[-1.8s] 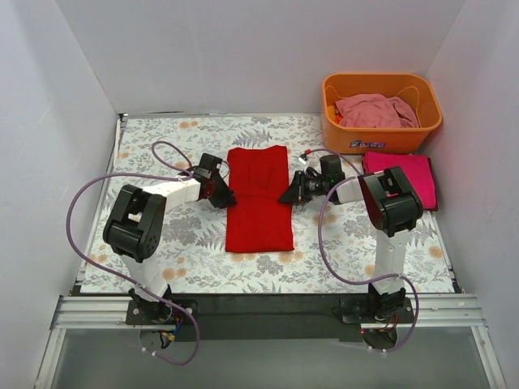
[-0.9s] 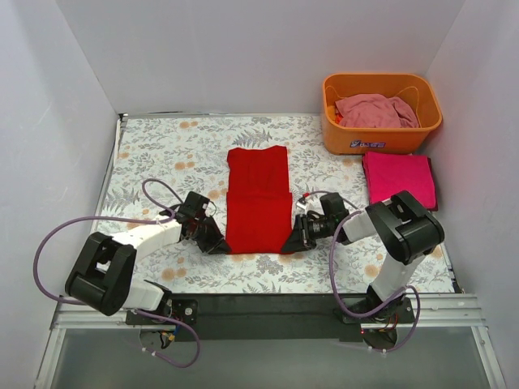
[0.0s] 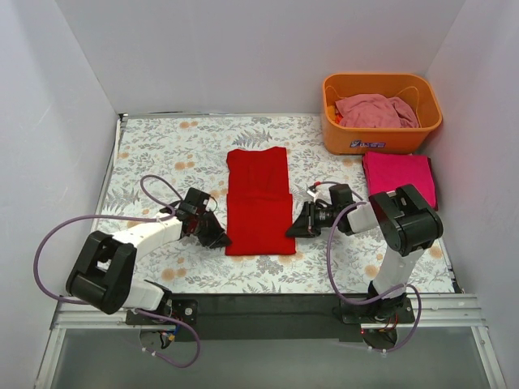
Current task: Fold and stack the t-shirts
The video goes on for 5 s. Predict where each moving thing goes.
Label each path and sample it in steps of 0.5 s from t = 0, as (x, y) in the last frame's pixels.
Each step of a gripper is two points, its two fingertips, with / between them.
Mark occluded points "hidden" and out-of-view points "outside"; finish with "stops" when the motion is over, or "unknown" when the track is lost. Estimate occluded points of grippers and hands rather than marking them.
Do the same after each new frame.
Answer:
red t-shirt: (259, 202) (261, 202) (261, 202) (261, 202) (261, 202) (261, 202) (261, 202) (261, 203) (260, 213) (256, 242) (253, 255)
robot's left gripper: (231, 241)/(232, 239) (228, 242)/(229, 239) (226, 247)/(233, 233) (224, 251)/(233, 237) (224, 250)/(234, 237) (227, 252)/(237, 239) (233, 254)/(240, 246) (235, 254)/(240, 250) (239, 254)/(239, 254) (230, 322)/(230, 322) (225, 272)/(225, 272)
robot's right gripper: (286, 232)/(288, 234) (291, 219)/(293, 220) (297, 221)/(307, 221) (295, 245)/(307, 243) (294, 248)/(303, 245) (296, 248)/(296, 248) (296, 248)/(296, 248) (296, 248)/(296, 248) (295, 250)/(295, 250) (299, 303)/(299, 303) (292, 259)/(292, 259)

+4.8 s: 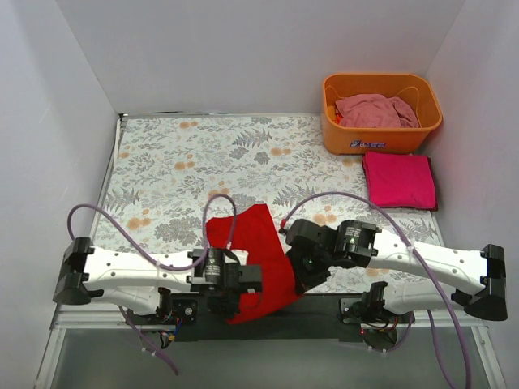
red t-shirt: (254, 263) (251, 247) (249, 242) (248, 241) (246, 239) (244, 238) (243, 237) (242, 230) (241, 223) stops
robot's left gripper: (232, 313)/(232, 312) (222, 253)/(222, 253) (218, 232)/(218, 232) (215, 231)/(215, 231) (210, 223)/(210, 223) (204, 228)/(210, 214) (214, 225)/(219, 213) (213, 216)/(215, 205) (215, 205)/(217, 191) (222, 246)/(224, 237) (216, 234)/(217, 224)
robot's right gripper: (296, 290)/(296, 290) (283, 239)/(283, 239) (277, 216)/(277, 216) (275, 211)/(275, 211) (270, 205)/(270, 205) (266, 198)/(273, 196) (252, 204)/(258, 201) (249, 206)/(254, 206) (258, 189)/(263, 189) (258, 236)/(262, 237) (266, 224)/(268, 225)

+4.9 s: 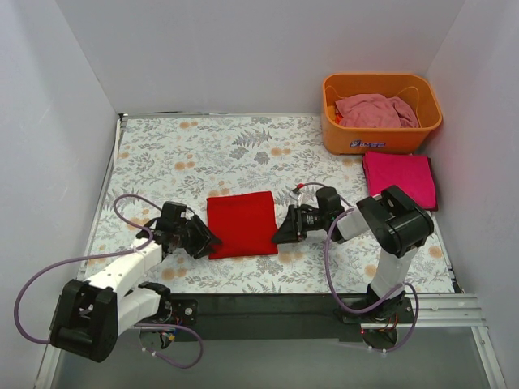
robot's left gripper: (219, 247)/(220, 238) (217, 197)/(217, 189) (212, 195)/(213, 185) (239, 235)/(241, 228) (232, 251)/(235, 241) (254, 241)/(269, 230) (268, 249)/(282, 246) (274, 252)/(274, 252) (276, 251)/(276, 251) (279, 250)/(279, 250) (285, 234)/(294, 231)
robot's right gripper: (271, 239)/(274, 240) (258, 185)/(262, 186) (275, 191)/(278, 194) (268, 211)/(271, 213) (279, 218)/(282, 221) (301, 202)/(319, 205) (317, 220)/(338, 225) (314, 226)/(335, 231) (283, 226)/(299, 232) (261, 233)/(267, 235) (272, 229)/(272, 229)

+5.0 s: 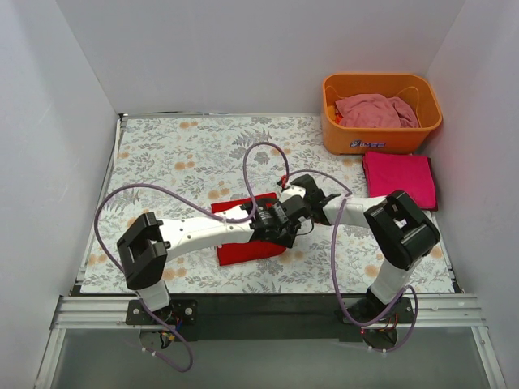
red t-shirt: (249, 229) (288, 211) (331, 189) (361, 177) (381, 172) (391, 173) (394, 175) (397, 175) stops
robot's left gripper: (284, 240)/(291, 238) (232, 184)/(246, 171) (194, 211)/(205, 196) (191, 206)/(201, 190) (191, 207)/(201, 192) (192, 206)/(202, 191) (194, 207)/(203, 192) (194, 209)/(204, 194) (195, 209)/(205, 194) stops
robot's right gripper: (270, 232)/(270, 232) (311, 209)/(311, 209) (353, 183)/(353, 182) (383, 173)/(383, 173) (398, 158)/(398, 158) (414, 166)/(415, 166) (422, 172)/(422, 172) (424, 176)/(437, 178) (419, 161)/(434, 166) (416, 181)/(428, 190) (420, 186)/(431, 195)

